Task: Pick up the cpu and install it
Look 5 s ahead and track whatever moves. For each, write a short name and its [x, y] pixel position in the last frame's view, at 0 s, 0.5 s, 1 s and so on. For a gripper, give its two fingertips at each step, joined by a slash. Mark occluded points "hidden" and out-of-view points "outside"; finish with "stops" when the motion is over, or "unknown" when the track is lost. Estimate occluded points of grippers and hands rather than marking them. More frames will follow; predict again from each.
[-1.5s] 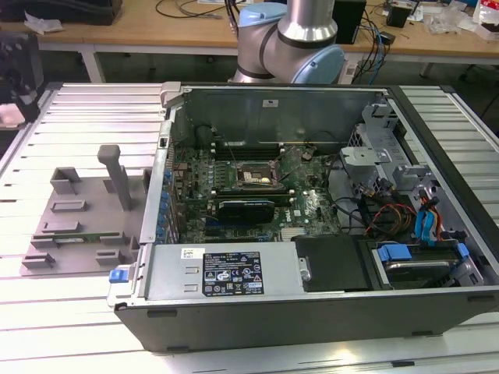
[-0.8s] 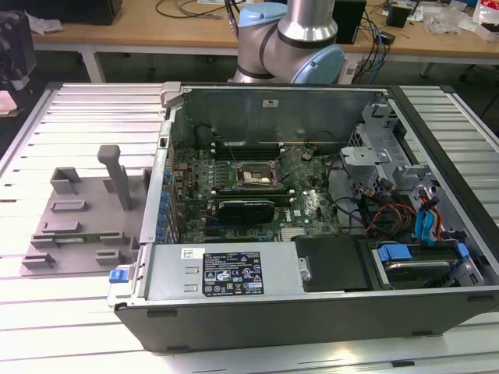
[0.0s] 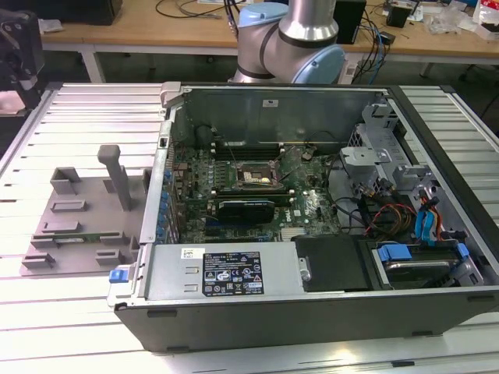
silver square CPU: [6, 104] [14, 104] [23, 104] [35, 104] [46, 104] [56, 104] [67, 104] [79, 104] [87, 104] [96, 104] [110, 104]
gripper: [40, 133]/[3, 135] [47, 133]/[10, 135] [55, 133]/[18, 134] [69, 132]/[33, 134] [80, 132]/[43, 134] [86, 132]/[49, 134] [90, 132]/[54, 134] [98, 132]/[62, 133] [115, 131]/[79, 133] [126, 131]/[90, 133] [136, 131]/[100, 133]

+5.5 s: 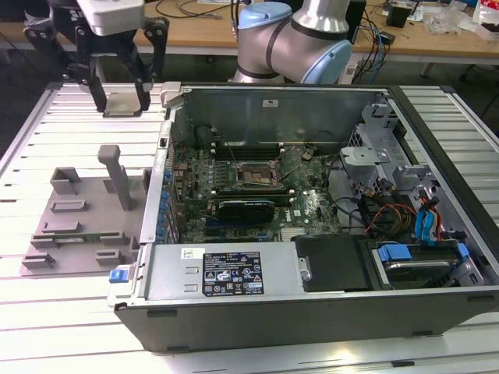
silver square CPU: [122, 104] [145, 111] [157, 114] [170, 117] [178, 119] [184, 120] [189, 122] [195, 124] [200, 125] [204, 127] [207, 128]
gripper: [148, 131]/[113, 133] [168, 137]/[134, 138] [179, 139]/[145, 140] [189, 141]/[156, 142] [197, 143]/[164, 144] [203, 144]/[171, 146] [208, 145]/[176, 147] [213, 146]/[181, 148] [218, 148]/[186, 149] [222, 149]/[190, 150] [224, 150]/[193, 152]

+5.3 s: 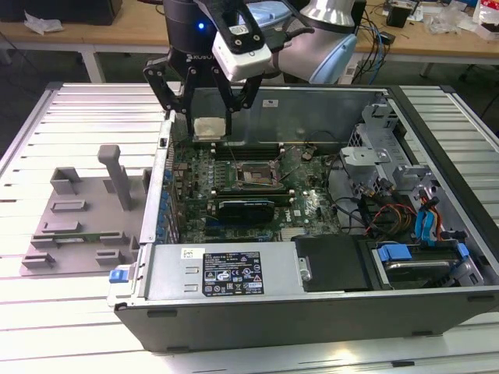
silver square CPU: [210, 129] [221, 129] [232, 130] [242, 131] [252, 135] [258, 137] stops
gripper: [228, 151]/[196, 152] [235, 151]/[204, 153] [248, 150]/[218, 151] [257, 150]/[228, 151] [267, 154]/[239, 155] [272, 155]/[245, 156] stops

